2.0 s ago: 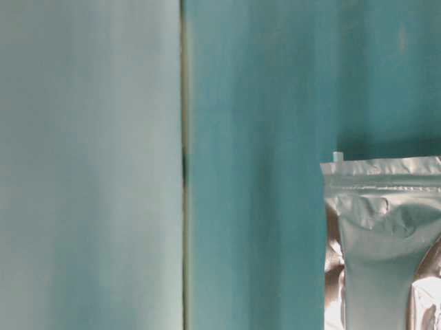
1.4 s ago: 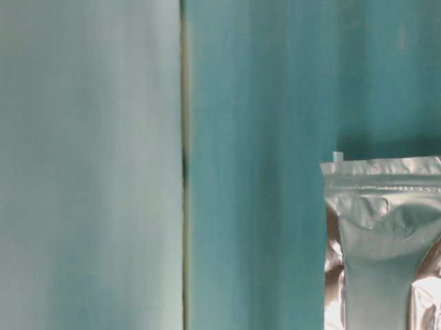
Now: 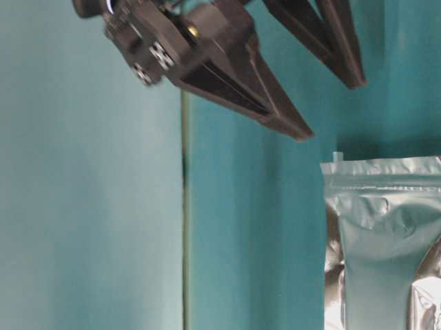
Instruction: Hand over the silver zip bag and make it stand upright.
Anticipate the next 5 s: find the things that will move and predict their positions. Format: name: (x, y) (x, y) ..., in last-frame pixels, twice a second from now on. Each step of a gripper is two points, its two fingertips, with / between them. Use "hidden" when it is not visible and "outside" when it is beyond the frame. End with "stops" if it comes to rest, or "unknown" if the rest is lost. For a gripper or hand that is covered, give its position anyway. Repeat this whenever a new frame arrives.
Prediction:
silver zip bag: (389, 265) (389, 265) (389, 265) (380, 264) (332, 259) (279, 241) (206, 167) (175, 144) (195, 139) (213, 138) (216, 140)
left gripper: (307, 137)/(358, 85) (357, 199)/(396, 146) (364, 229)/(395, 177) (362, 229)/(376, 200) (288, 218)/(297, 203) (212, 199)/(217, 196) (133, 150)/(136, 147) (110, 138)/(112, 136) (130, 137)/(132, 135) (150, 137)/(152, 136) (157, 141)/(158, 139)

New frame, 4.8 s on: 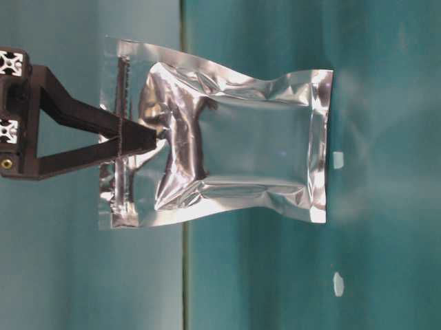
silver zip bag: (215, 140) (216, 141) (216, 143) (216, 145) (216, 148) (220, 146) stops
left gripper: (156, 140)/(157, 138) (159, 143)/(161, 142) (160, 146)/(161, 145) (161, 150)/(162, 148) (162, 153)/(163, 151) (169, 150)/(170, 149) (174, 150)/(176, 148) (175, 152)/(176, 151) (161, 139)/(160, 131) (125, 99)/(119, 77) (89, 59)/(77, 23)
right gripper: outside outside outside (243, 259)/(220, 252) (273, 201)/(246, 200) (293, 139)/(272, 148) (293, 146)/(282, 149) (292, 147)/(286, 150) stops

